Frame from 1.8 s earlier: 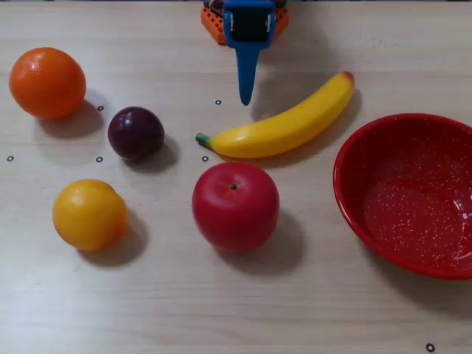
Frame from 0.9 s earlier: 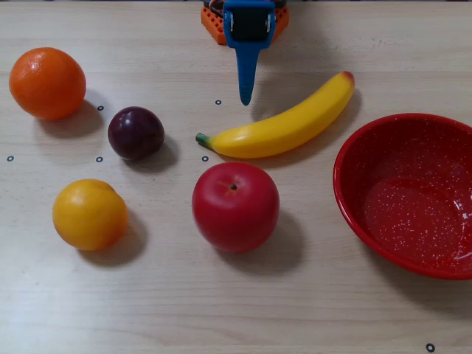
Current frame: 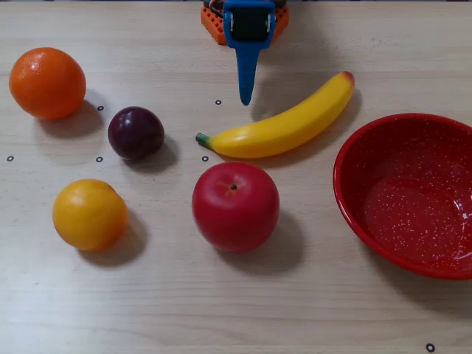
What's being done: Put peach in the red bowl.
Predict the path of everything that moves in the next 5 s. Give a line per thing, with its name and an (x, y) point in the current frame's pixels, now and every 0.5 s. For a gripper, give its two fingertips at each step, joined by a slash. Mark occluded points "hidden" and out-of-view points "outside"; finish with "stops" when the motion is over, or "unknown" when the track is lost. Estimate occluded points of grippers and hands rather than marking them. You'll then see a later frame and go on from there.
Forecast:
blue gripper: (246, 103)/(246, 99) (246, 103)/(246, 99) (243, 101)/(243, 97) (223, 64)/(224, 60) (168, 78)/(175, 71) (114, 92)/(125, 81) (68, 135)/(104, 98) (57, 186)/(105, 125) (67, 220)/(109, 153) (73, 238)/(113, 170) (74, 246)/(112, 179)

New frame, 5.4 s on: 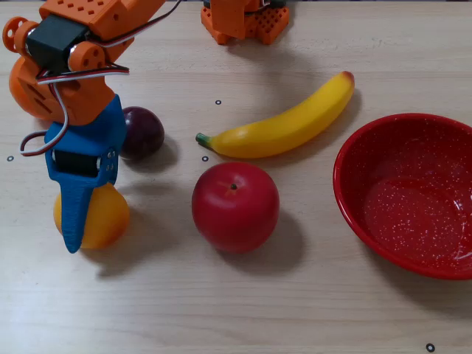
yellow-orange peach: (91, 214) (96, 205) (97, 204) (97, 205) (100, 199) (81, 163) (112, 128) (156, 94) (230, 65) (394, 73) (419, 142)
blue gripper: (72, 251)/(111, 184) (79, 246)/(111, 182) (81, 246)/(111, 181) (83, 246)/(111, 181) (86, 240)/(113, 176) (63, 205)/(99, 142) (98, 164)/(128, 108) (149, 123)/(167, 74) (236, 88)/(228, 48) (436, 92)/(354, 59) (463, 171)/(383, 126)

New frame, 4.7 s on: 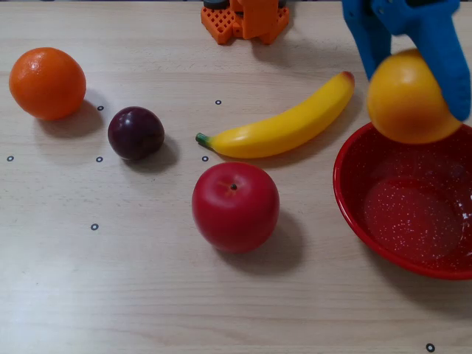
yellow-orange peach: (416, 96) (420, 173) (403, 195) (432, 199) (443, 200) stops
blue gripper: (462, 119)/(377, 83) (464, 206)/(388, 155) (441, 229)/(373, 178) (462, 218)/(391, 178) (425, 168)/(371, 140) (350, 92)/(327, 77) (295, 53)/(292, 46) (272, 71)/(271, 65) (249, 89)/(250, 84) (247, 100)/(247, 95) (248, 102)/(248, 97)

